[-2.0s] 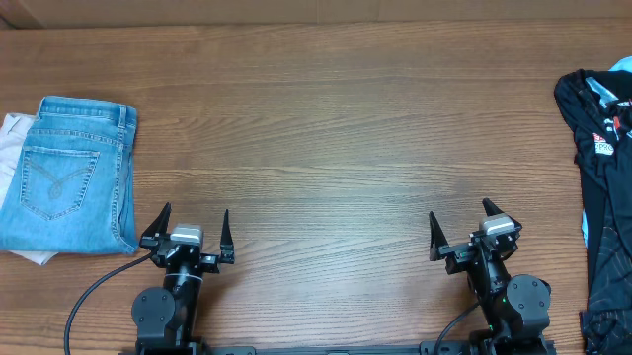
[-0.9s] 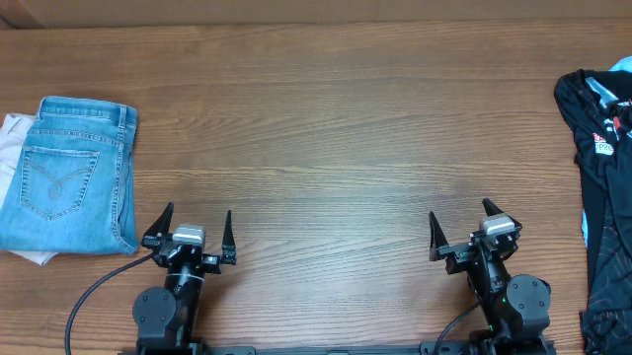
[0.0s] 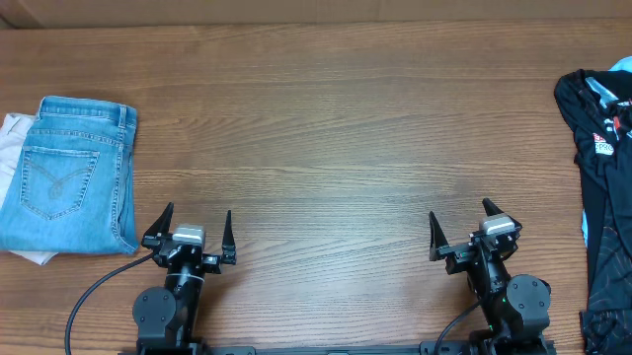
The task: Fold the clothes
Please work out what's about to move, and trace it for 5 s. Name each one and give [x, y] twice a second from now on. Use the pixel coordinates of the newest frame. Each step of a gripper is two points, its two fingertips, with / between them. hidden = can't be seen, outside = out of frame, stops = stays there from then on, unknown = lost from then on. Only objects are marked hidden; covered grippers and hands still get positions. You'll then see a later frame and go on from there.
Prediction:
robot's left gripper: [173, 205]/[227, 211] [174, 207]/[226, 209] [158, 192]/[214, 192] [160, 183]/[215, 178] stops
robot's right gripper: [432, 214]/[483, 201] [445, 205]/[498, 199] [460, 163]/[517, 164] [510, 115]/[564, 133] outside outside outside outside outside [623, 143]/outside outside

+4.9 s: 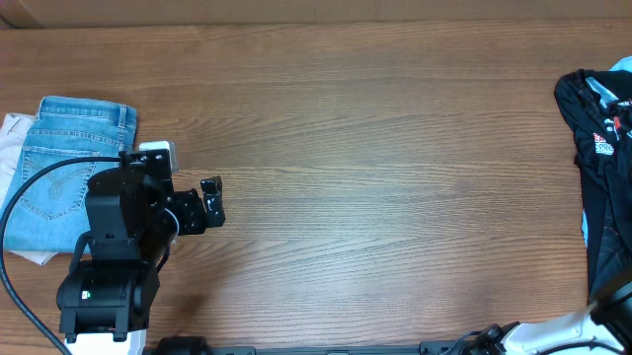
robot's right gripper: outside outside outside outside outside outside outside outside outside outside [535, 114]/[535, 114]

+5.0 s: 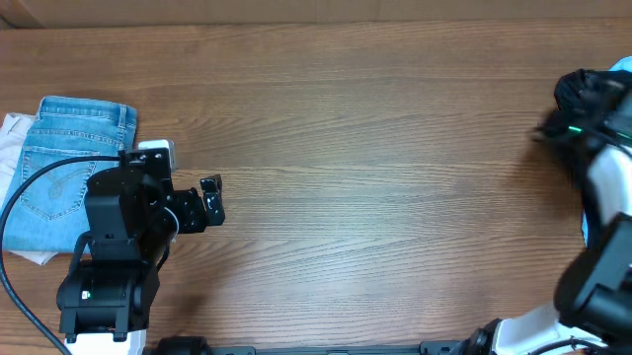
black patterned cycling jersey: [609, 181] [527, 176] [492, 184] [478, 187] [478, 187] [478, 187] [430, 189] [403, 193] [388, 195] stops
robot's left gripper: [161, 184]/[216, 178] [160, 177]/[215, 171] [164, 161]/[219, 157] [263, 164]/[306, 172] [301, 184]/[340, 187] [326, 189]/[326, 189] [217, 144]/[217, 144] [185, 198]/[186, 197] [184, 210]/[184, 210] [184, 212]/[184, 212] [184, 216]/[184, 216]
robot's right gripper: [535, 114]/[535, 114] [338, 152]/[338, 152] [381, 116]/[407, 108] [492, 113]/[529, 123] [497, 118]/[534, 130] [497, 118]/[534, 130] [496, 122]/[532, 134] [482, 172]/[512, 184] [464, 189]/[496, 206] [469, 187]/[488, 197] [484, 149]/[485, 149]

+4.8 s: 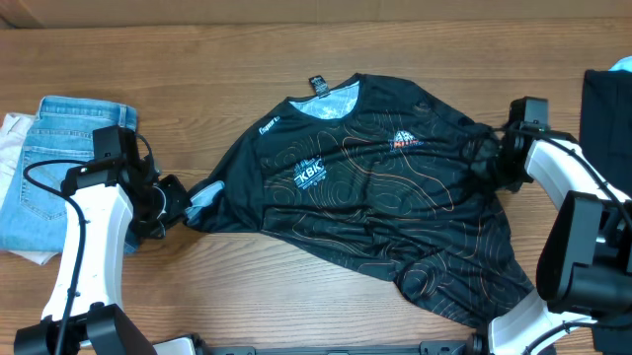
black patterned cycling jersey: [388, 195] [388, 195] [388, 195] [387, 188] [390, 150] [390, 128] [387, 128] [387, 128] [387, 128] stops
robot's left gripper: [184, 217]/[185, 216] [183, 209]/[184, 209] [184, 208]/[185, 208] [184, 209]/[185, 209] [182, 193]/[182, 193] [179, 193]/[179, 192] [179, 194]/[179, 194] [179, 195]/[179, 195] [179, 195]/[179, 195] [165, 163]/[165, 163] [163, 166]/[163, 166]
robot's right gripper: [480, 172]/[481, 173] [506, 81]/[508, 82] [479, 155]/[504, 168] [482, 143]/[483, 143] outside/[548, 11] [471, 125]/[512, 141] [431, 152]/[468, 160] [439, 160]/[467, 167] [456, 161]/[469, 164] [468, 146]/[474, 147] [460, 155]/[477, 158]

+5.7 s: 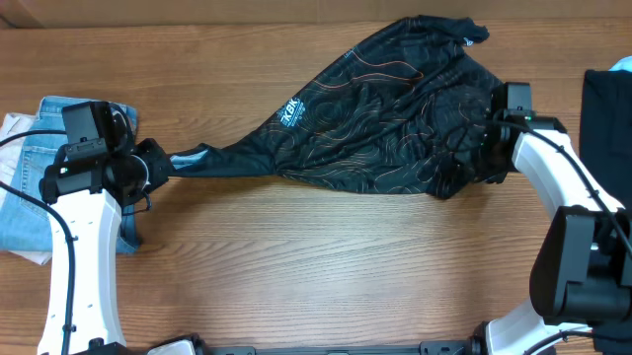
black patterned cycling jersey: [385, 124] [385, 124] [385, 123] [349, 94] [309, 88] [333, 118] [347, 119] [354, 111] [363, 108] [377, 128] [375, 136]
robot's left gripper: [162, 170]/[162, 170] [162, 170]/[162, 170] [162, 168]/[162, 168] [96, 70]/[96, 70] outside outside outside [121, 0]/[121, 0] [236, 118]/[236, 118] [296, 202]/[296, 202] [259, 186]/[283, 189]
robot's right gripper: [455, 160]/[471, 170] [450, 162]/[463, 171] [461, 165]/[462, 165] [527, 82]/[527, 82] outside outside outside [585, 45]/[585, 45] [560, 133]/[560, 133] [572, 141]/[573, 141] [573, 140]/[573, 140]

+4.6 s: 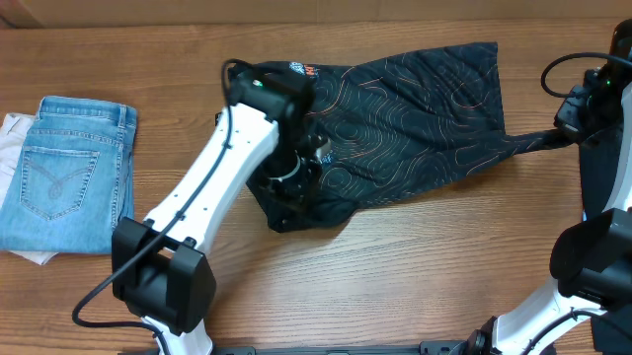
black patterned cycling jersey: [379, 132] [374, 137] [373, 138] [373, 138] [373, 138] [373, 138] [349, 116] [297, 122] [287, 148] [315, 85] [311, 49]
robot's left gripper: [297, 209]/[303, 210] [254, 182]/[278, 182] [262, 219]/[286, 214] [264, 215]/[285, 210] [268, 212]/[280, 209] [272, 215]/[272, 215] [189, 124]/[189, 124] [27, 79]/[28, 79] [20, 46]/[20, 46] outside outside
robot's right gripper: [572, 140]/[573, 140] [573, 140]/[573, 140] [573, 140]/[573, 140] [573, 140]/[573, 140] [572, 140]/[573, 140] [571, 140]/[572, 140] [564, 129]/[565, 129] outside outside outside [600, 3]/[600, 3]

